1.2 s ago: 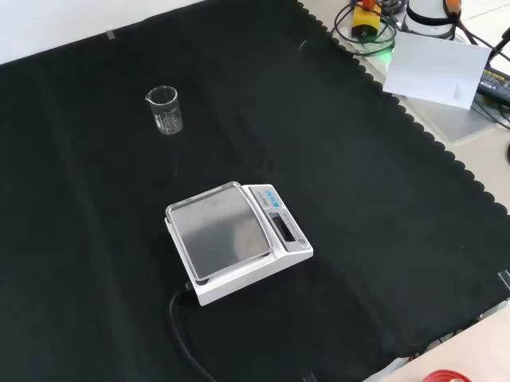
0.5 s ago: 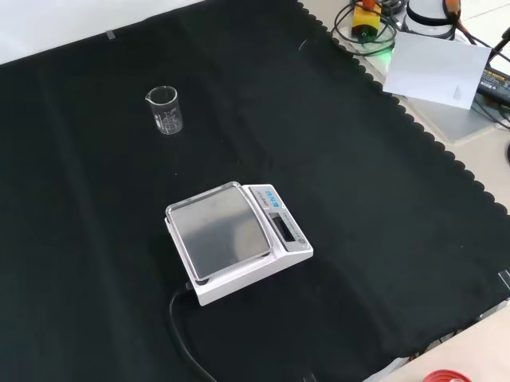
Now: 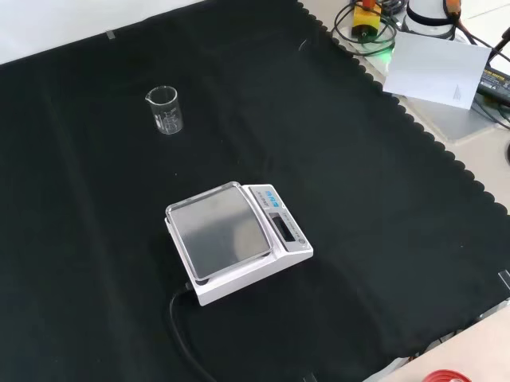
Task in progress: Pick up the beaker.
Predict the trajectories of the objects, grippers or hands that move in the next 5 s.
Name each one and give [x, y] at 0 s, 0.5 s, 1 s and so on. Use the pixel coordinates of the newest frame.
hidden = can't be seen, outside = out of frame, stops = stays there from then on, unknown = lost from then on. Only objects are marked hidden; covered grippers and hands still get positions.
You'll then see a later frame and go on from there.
robot's hand: outside [242, 3] [221, 46] [209, 50] [197, 52] [194, 83] [178, 83] [159, 79] [166, 97] [159, 104] [166, 109]

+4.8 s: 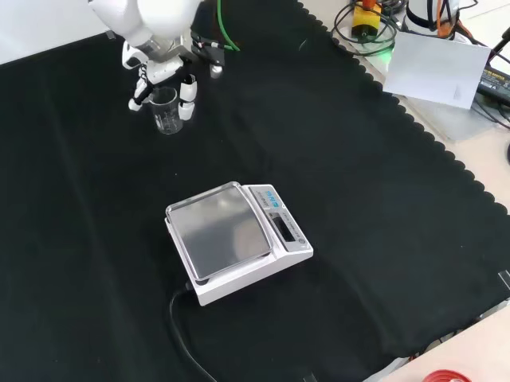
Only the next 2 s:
clear glass beaker: [166, 110] [166, 111] [166, 112] [164, 101] [160, 85]
robot's hand: [162, 109] [164, 113] [168, 112] [168, 106] [161, 79]

